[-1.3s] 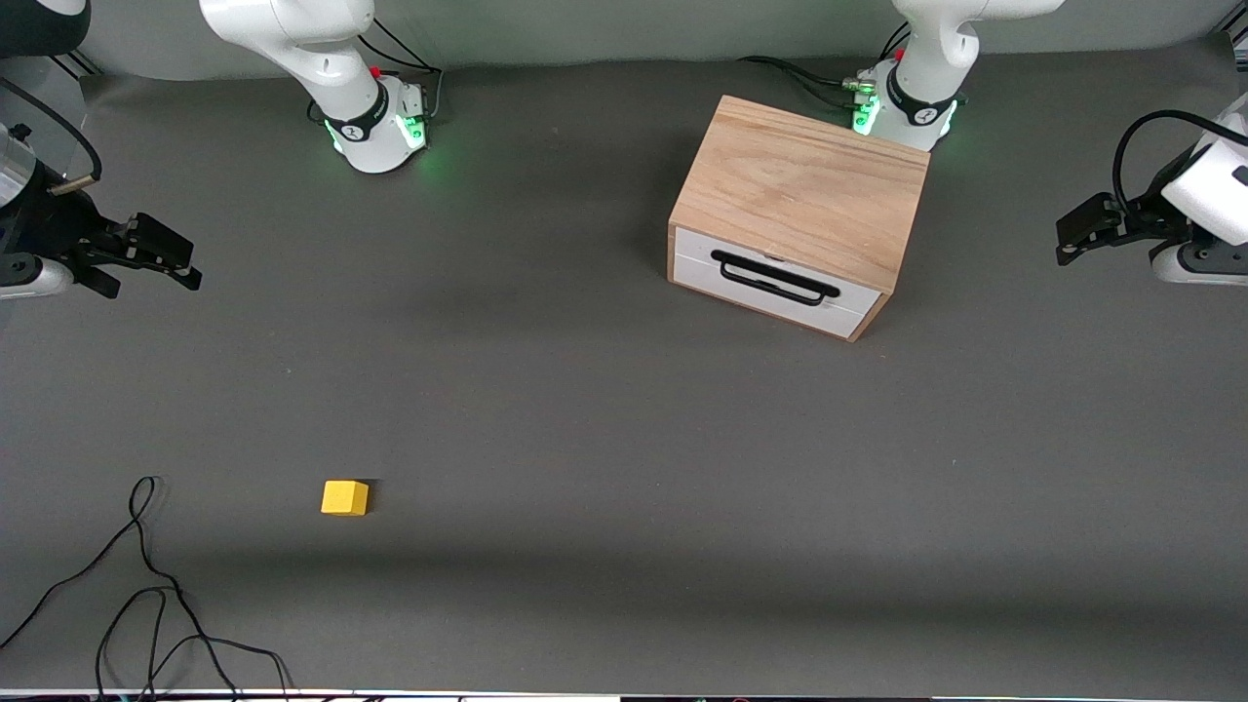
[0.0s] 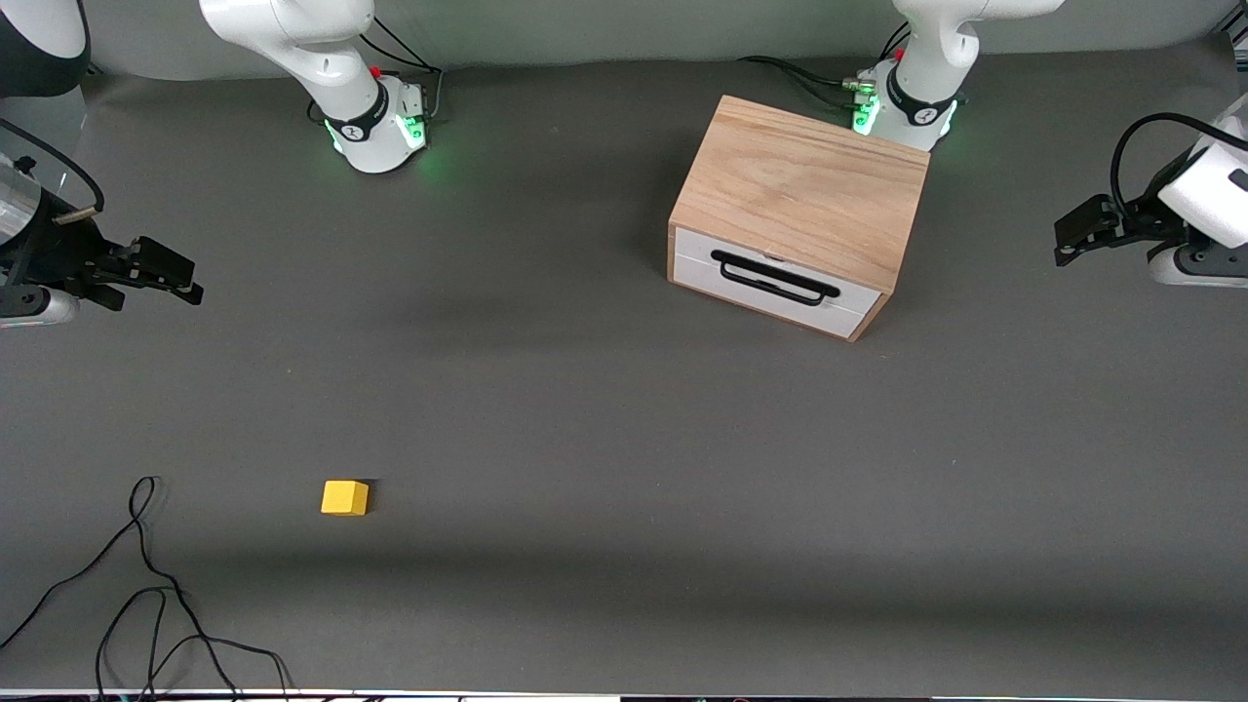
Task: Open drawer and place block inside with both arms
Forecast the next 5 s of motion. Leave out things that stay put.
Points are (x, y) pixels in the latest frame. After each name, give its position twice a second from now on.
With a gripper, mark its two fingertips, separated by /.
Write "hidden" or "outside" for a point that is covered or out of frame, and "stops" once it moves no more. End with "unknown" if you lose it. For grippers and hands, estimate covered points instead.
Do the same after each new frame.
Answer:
robot's left gripper: (1062, 259)/(1148, 261) (1058, 258)/(1145, 261) (1057, 258)/(1144, 261) (1052, 263)/(1137, 260) (993, 283)/(1067, 258) (846, 286)/(896, 236) (760, 290)/(796, 234) (754, 324)/(787, 270) (748, 334)/(777, 282) stops

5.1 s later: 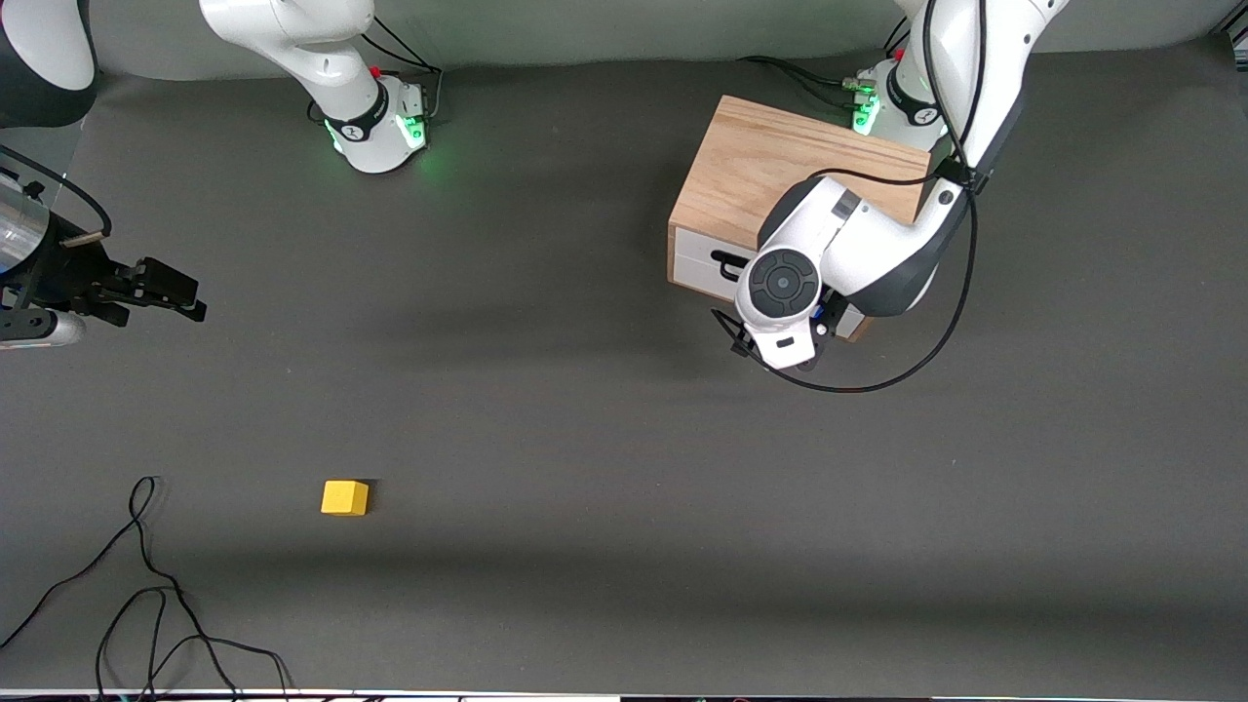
yellow block: (345, 497) (345, 497) (345, 497) (345, 497) (345, 497) (345, 497) (345, 497) (345, 497) (345, 501) (348, 501) (441, 461)
white-fronted wooden drawer with black handle: (794, 226) (787, 244) (781, 262) (774, 280) (769, 297) (763, 311) stops
robot's left gripper: (747, 334)/(772, 286) (745, 343)/(771, 294) (740, 370)/(762, 320) (736, 403)/(753, 350) (730, 423)/(747, 370) (721, 437)/(738, 384) (709, 453)/(726, 399) (738, 482)/(754, 424) (860, 438)/(891, 377) (997, 362)/(1057, 320) (1071, 301)/(1151, 288)
robot's right gripper: (130, 319)/(200, 315) (132, 321)/(203, 316) (159, 355)/(226, 352) (248, 438)/(308, 433) (273, 461)/(328, 458) (302, 484)/(354, 483) (317, 493)/(367, 493) (321, 495)/(370, 495) (328, 498)/(364, 498) (329, 502)/(358, 503) (423, 459)/(454, 469)

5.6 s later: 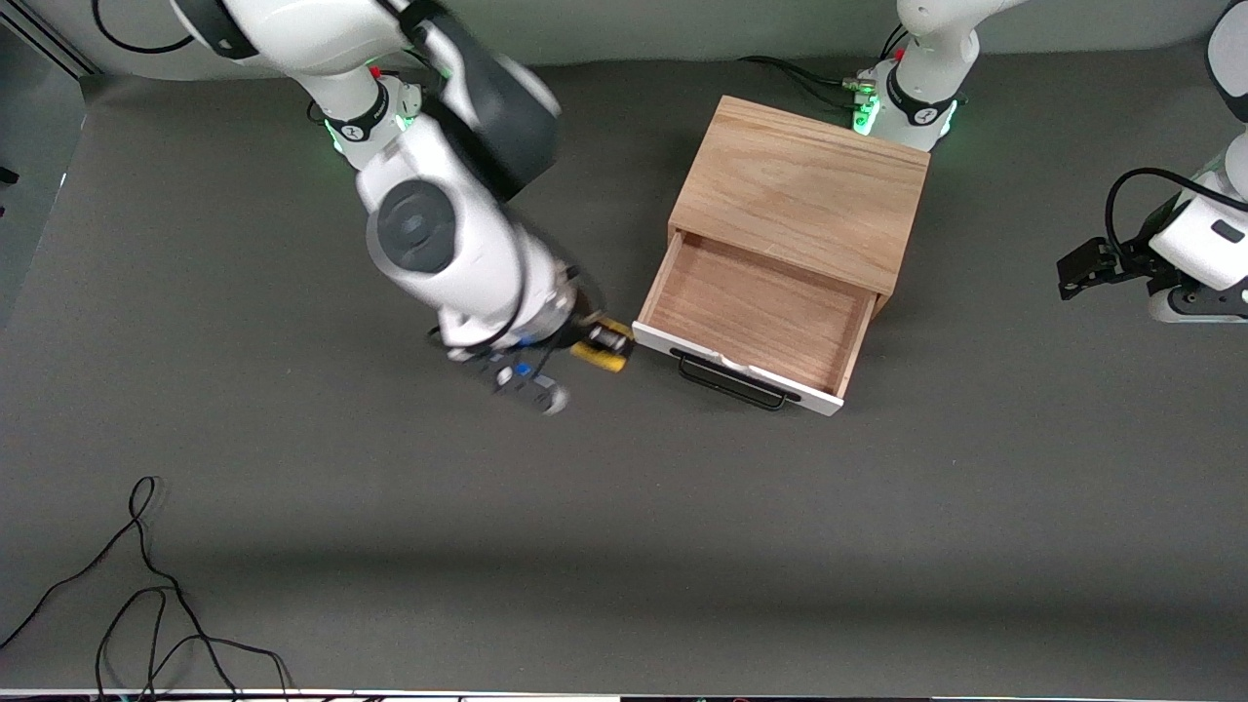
yellow block: (605, 345) hidden hidden hidden hidden (729, 312) stops
robot's right gripper: (589, 334)/(623, 349) (686, 270)/(722, 280) (710, 292)/(742, 301) (714, 307)/(745, 316) (706, 307)/(751, 319) (674, 315)/(734, 331) (466, 379)/(532, 393) (268, 327)/(329, 344) (188, 301)/(248, 313) (185, 287)/(251, 298) (158, 297)/(226, 303)

